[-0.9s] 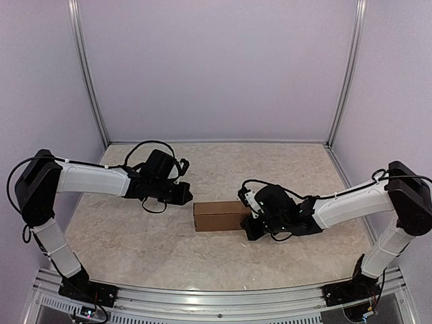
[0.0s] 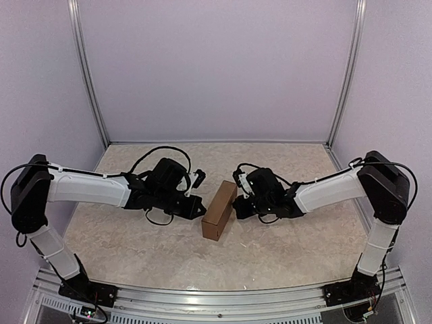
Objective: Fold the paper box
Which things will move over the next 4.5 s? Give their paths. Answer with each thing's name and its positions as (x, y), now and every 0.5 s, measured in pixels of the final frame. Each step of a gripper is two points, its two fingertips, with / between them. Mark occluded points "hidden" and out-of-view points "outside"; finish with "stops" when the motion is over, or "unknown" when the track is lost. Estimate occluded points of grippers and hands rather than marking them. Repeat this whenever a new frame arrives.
robot's left gripper: (205, 212)/(205, 212) (202, 212)/(202, 212) (205, 207)/(206, 207) (206, 205)/(206, 205) (211, 203)/(211, 203) (196, 188)/(200, 189) (166, 167)/(192, 172) (129, 138)/(158, 139) (99, 123)/(130, 126) (104, 141)/(133, 148)
robot's right gripper: (234, 205)/(234, 205) (228, 210)/(228, 210) (215, 214)/(215, 214) (215, 212)/(215, 212) (233, 209)/(233, 209) (246, 197)/(253, 195) (250, 184)/(274, 176) (282, 144)/(312, 142) (290, 144)/(320, 134) (315, 137)/(347, 126)

